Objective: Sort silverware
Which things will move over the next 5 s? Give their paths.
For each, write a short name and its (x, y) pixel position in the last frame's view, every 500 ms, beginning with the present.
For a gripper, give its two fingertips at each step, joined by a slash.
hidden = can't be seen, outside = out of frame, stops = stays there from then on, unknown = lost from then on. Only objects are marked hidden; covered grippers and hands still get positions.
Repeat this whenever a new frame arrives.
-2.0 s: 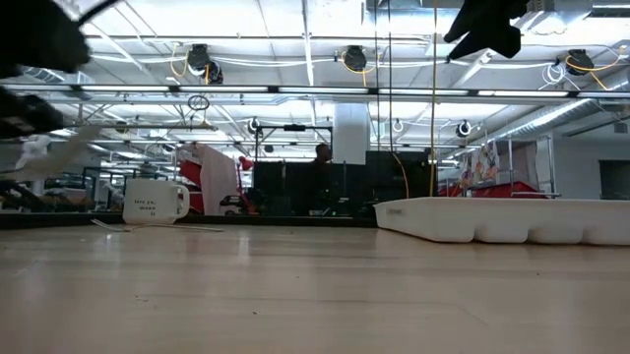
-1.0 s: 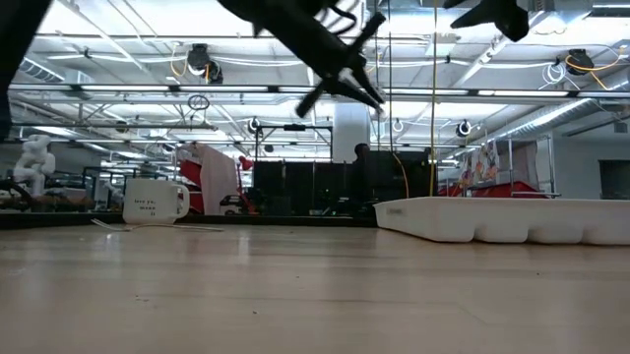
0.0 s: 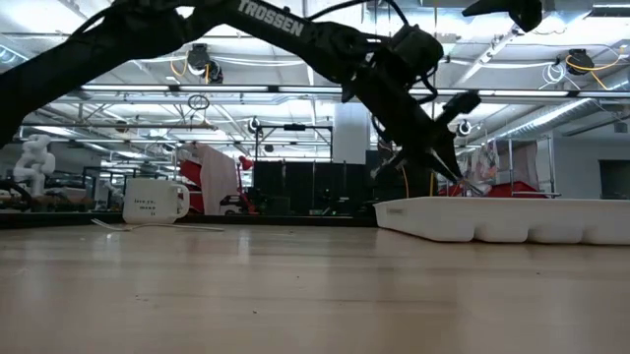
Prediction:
silver fork: (458, 174) (452, 187) (461, 210) hidden hidden hidden hidden hidden hidden hidden hidden
robot's left gripper: (459, 177)/(460, 176) (453, 194)/(454, 193) (459, 212)/(460, 211) (464, 215)/(478, 204) (468, 166)/(481, 153) (297, 131)/(299, 129) (185, 159)/(187, 158) (141, 198)/(142, 199) (122, 239)/(120, 242) (149, 216)/(149, 216) (163, 197)/(161, 197)

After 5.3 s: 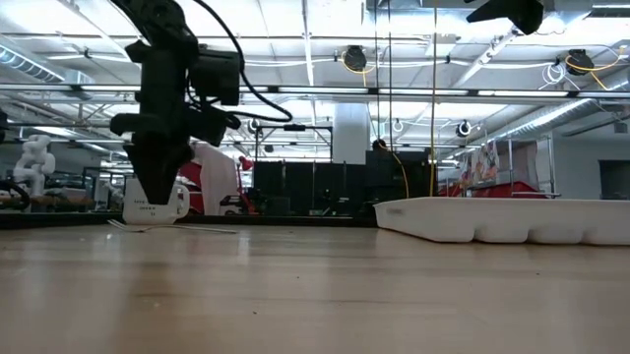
silver fork: (170, 227) (185, 210) (200, 193) (257, 153) (358, 123) (406, 152) (428, 174) (450, 196) hidden hidden hidden
robot's left gripper: (158, 205)/(150, 204) (162, 232)/(151, 234) (156, 235)/(156, 235) (246, 147)/(245, 147) (358, 124)/(358, 125) (412, 155)/(411, 155) (438, 189)/(438, 189) (460, 202)/(460, 203) (472, 210)/(468, 214) (468, 208)/(463, 212) (441, 127)/(440, 132)
robot's right gripper: (462, 3)/(465, 20) (463, 4)/(466, 21) (466, 8)/(469, 25) (464, 18)/(469, 30) (465, 20)/(470, 31) (464, 19)/(470, 32) (464, 20)/(470, 32) (464, 20)/(470, 31) (464, 20)/(470, 31) (465, 20)/(469, 31) outside/(460, 12)

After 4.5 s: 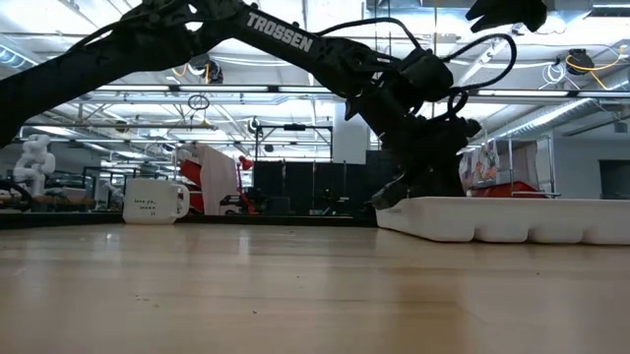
robot's left gripper: (468, 208)/(463, 212) (441, 127)/(440, 132) outside outside outside (162, 21)/(159, 14) (171, 74)/(170, 68) (167, 82)/(166, 76) (135, 79)/(130, 71) stops
robot's right gripper: (465, 20)/(469, 31) outside/(460, 12) outside outside outside outside outside/(530, 6) outside/(522, 21) (557, 11)/(525, 34) stops

